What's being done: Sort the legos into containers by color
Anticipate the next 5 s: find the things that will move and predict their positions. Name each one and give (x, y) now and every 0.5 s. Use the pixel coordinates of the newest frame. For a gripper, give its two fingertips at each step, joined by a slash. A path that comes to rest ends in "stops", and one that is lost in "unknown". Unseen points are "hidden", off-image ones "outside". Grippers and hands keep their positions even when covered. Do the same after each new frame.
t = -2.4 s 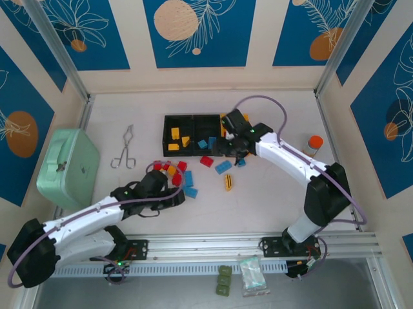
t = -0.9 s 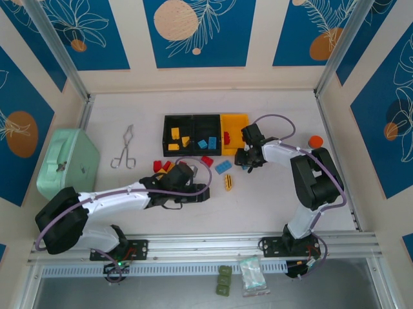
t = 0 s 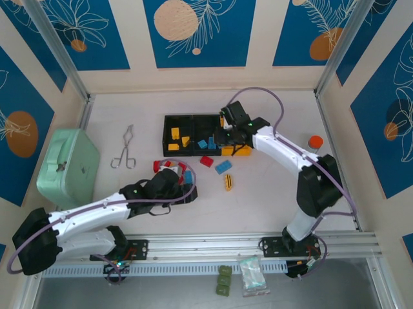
long blue lego brick: hidden (190, 192) (190, 192) (190, 192) (190, 192) (190, 192) hidden hidden hidden hidden (208, 136)
robot's left gripper: (183, 194)/(195, 192) (173, 197)/(185, 195) (170, 200)/(183, 197) (168, 200)/(181, 197) (171, 193)/(186, 190) (177, 189)/(195, 192) (181, 190)/(198, 194) (186, 189)/(199, 192) (196, 164)/(209, 167) (195, 137)/(208, 138) (202, 129)/(215, 130)
robot's right gripper: (219, 139)/(224, 139) (203, 132)/(208, 132) (200, 131)/(207, 131) (203, 131)/(212, 131) (222, 162)/(233, 161) (233, 178)/(244, 178) (235, 181)/(246, 181) (234, 183)/(245, 183) (234, 182)/(244, 183) (239, 184)/(249, 185) (241, 183)/(251, 185)

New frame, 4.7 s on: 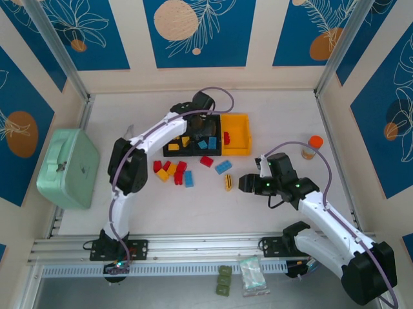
red lego brick: (182, 166) (182, 166) (182, 166) (182, 166) (181, 168) (182, 167) (183, 166) (192, 160) (212, 148) (228, 141) (235, 138)
robot's left gripper: (197, 131)/(210, 132) (200, 130)/(216, 131) (199, 132)/(215, 133) (180, 155)/(196, 158) (175, 158)/(189, 161) (177, 163)/(189, 165) (180, 164)/(186, 165) (188, 154)/(194, 156) (213, 141)/(219, 143) (232, 131)/(238, 132) (231, 134)/(242, 136)
robot's right gripper: (240, 184)/(250, 185) (241, 183)/(251, 185) (241, 183)/(251, 185) (235, 185)/(245, 185) (229, 190)/(239, 189) (230, 188)/(240, 187) (231, 187)/(241, 187) (234, 184)/(244, 183) (247, 176)/(257, 178) stops

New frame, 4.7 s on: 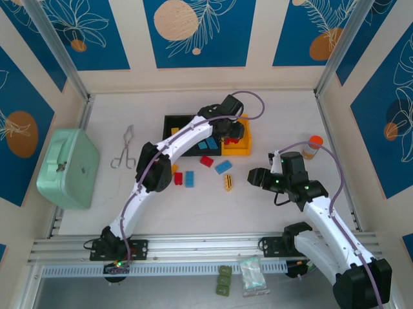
red lego brick: (178, 178) (178, 178) (178, 178) (178, 178) (178, 178) (179, 178) (194, 163) (219, 148) (235, 141) stops
robot's left gripper: (233, 134)/(240, 135) (231, 134)/(242, 136) (204, 146)/(217, 150) (173, 175)/(187, 176) (171, 175)/(184, 176) (176, 176)/(181, 176) (190, 162)/(195, 162) (220, 142)/(225, 142) (232, 137)/(237, 138) (227, 138)/(239, 140) (187, 160)/(201, 162)
robot's right gripper: (250, 176)/(260, 179) (249, 176)/(259, 179) (240, 181)/(250, 182) (221, 193)/(231, 190) (221, 192)/(231, 188) (222, 190)/(232, 187) (234, 179)/(245, 178) (245, 171)/(255, 174) (246, 169)/(256, 173) (247, 168)/(256, 172) (231, 166)/(244, 168)

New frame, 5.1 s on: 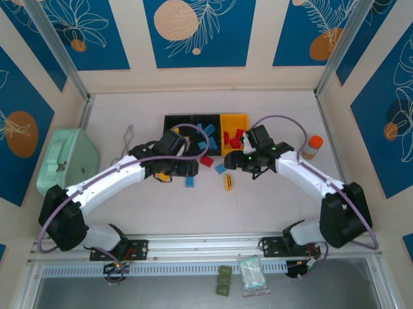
long blue lego brick: (223, 167) hidden hidden hidden hidden (205, 134) (203, 138) stops
robot's left gripper: (181, 168)/(195, 169) (172, 177)/(186, 177) (168, 180)/(182, 179) (169, 180)/(182, 179) (167, 176)/(181, 173) (165, 178)/(178, 175) (164, 179)/(177, 175) (158, 181)/(172, 177) (154, 178)/(169, 174) (157, 176)/(167, 173) (156, 174)/(163, 172)
robot's right gripper: (228, 165)/(242, 167) (220, 169)/(237, 166) (217, 171)/(232, 165) (211, 173)/(222, 167) (202, 137)/(214, 134) (201, 134)/(215, 132) (201, 133)/(217, 131) (208, 140)/(224, 139) (213, 159)/(228, 158) (212, 159)/(226, 158) (208, 161)/(223, 160)

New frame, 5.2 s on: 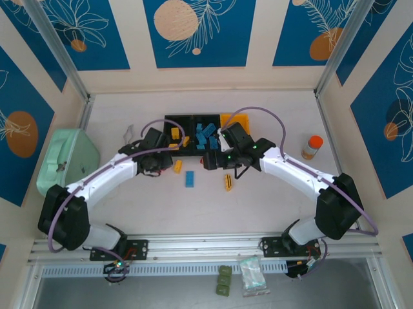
yellow lego brick: (178, 166) (178, 166) (178, 166) (178, 166) (178, 166) (178, 167) (178, 167) hidden hidden (178, 139) (178, 138)
robot's left gripper: (161, 163)/(167, 161) (173, 137)/(179, 136) (177, 127)/(187, 125) (172, 134)/(183, 131) (173, 165)/(183, 165) (171, 168)/(182, 169) (175, 167)/(179, 168) (176, 143)/(180, 143) (176, 138)/(180, 138) (172, 137)/(181, 137) (167, 152)/(179, 151)
robot's right gripper: (207, 164)/(221, 162) (210, 169)/(225, 168) (214, 170)/(228, 169) (213, 170)/(228, 169) (210, 177)/(223, 173) (207, 181)/(220, 177) (207, 180)/(220, 177) (207, 179)/(220, 175) (208, 181)/(221, 178) (209, 180)/(223, 177) (222, 178)/(237, 177)

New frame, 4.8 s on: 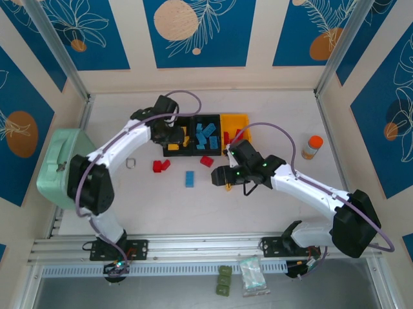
yellow lego with black stripes: (228, 182) (228, 182) (225, 179) (211, 160) (196, 142) (187, 133) hidden hidden (186, 129) stops
robot's left gripper: (168, 139)/(179, 139) (166, 169)/(177, 168) (165, 179)/(176, 176) (164, 183)/(176, 180) (158, 188)/(169, 184) (154, 192)/(165, 187) (153, 193)/(165, 188) (151, 179)/(165, 174) (148, 167)/(162, 164) (149, 163)/(162, 159) (149, 165)/(159, 162)
robot's right gripper: (216, 178)/(230, 177) (226, 182)/(241, 182) (226, 184)/(236, 183) (219, 174)/(223, 174) (192, 143)/(196, 143) (185, 127)/(189, 127) (184, 125)/(193, 125) (193, 135)/(203, 134) (211, 160)/(221, 159) (215, 160)/(225, 159) (217, 159)/(226, 159)

